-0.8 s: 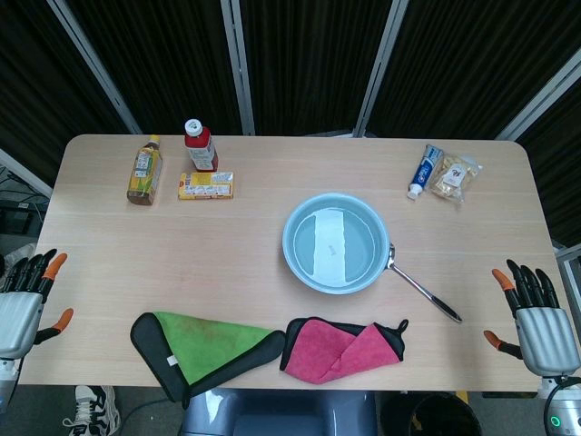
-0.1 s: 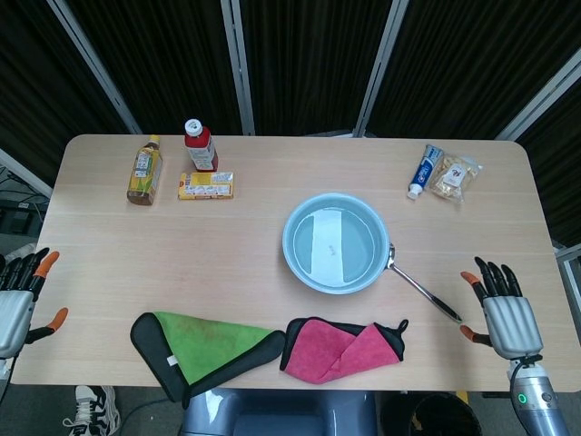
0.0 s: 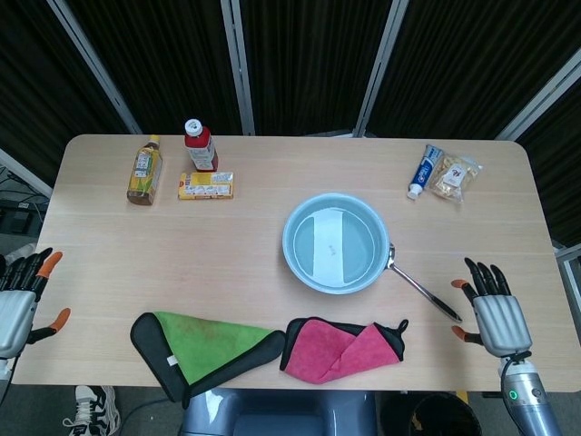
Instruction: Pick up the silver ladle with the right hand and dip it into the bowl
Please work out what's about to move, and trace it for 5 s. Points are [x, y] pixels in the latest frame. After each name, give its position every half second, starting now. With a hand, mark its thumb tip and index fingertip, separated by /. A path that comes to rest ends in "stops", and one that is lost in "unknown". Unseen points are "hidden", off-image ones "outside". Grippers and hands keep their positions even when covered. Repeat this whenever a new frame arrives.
silver ladle with black handle: [416, 282] [416, 282] [416, 282] [416, 282] [416, 282] [416, 282] [416, 282] [416, 282] [415, 283] [417, 288] [424, 292]
left robot hand: [69, 309]/[62, 253] [74, 311]/[68, 253] [71, 308]/[65, 251] [77, 307]/[73, 250] [80, 307]/[76, 251] [82, 308]/[80, 253] [82, 309]/[81, 254] [79, 307]/[79, 253] [74, 304]/[76, 252] stops
right robot hand: [453, 327]/[452, 283] [424, 321]/[421, 292] [423, 305]/[422, 282] [429, 297]/[431, 276] [430, 299]/[433, 280] [428, 304]/[432, 284] [426, 306]/[430, 287] [425, 302]/[428, 289] [426, 298]/[428, 290] [430, 299]/[432, 293] [441, 300]/[443, 293]

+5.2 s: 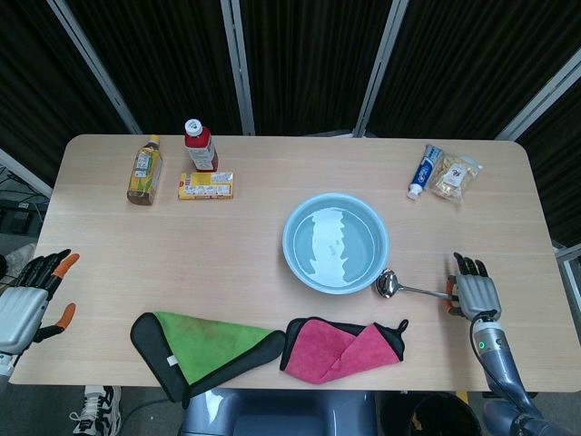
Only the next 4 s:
silver ladle with black handle: [428, 292] [444, 291] [459, 286] [477, 277] [456, 282] [430, 279] [407, 271] [390, 267] [374, 270]
left robot hand: [74, 304]/[78, 254] [79, 308]/[85, 259] [82, 310]/[88, 261] [84, 309]/[91, 260] [84, 309]/[92, 260] [73, 304]/[78, 254] [71, 302]/[75, 253] stops
right robot hand: [448, 299]/[448, 292] [461, 298]/[465, 292] [478, 294]/[480, 289] [497, 285]/[500, 280] [473, 287]/[476, 282] [445, 283]/[448, 277] [422, 275]/[425, 269] [405, 271]/[406, 265] [389, 277]/[390, 271]

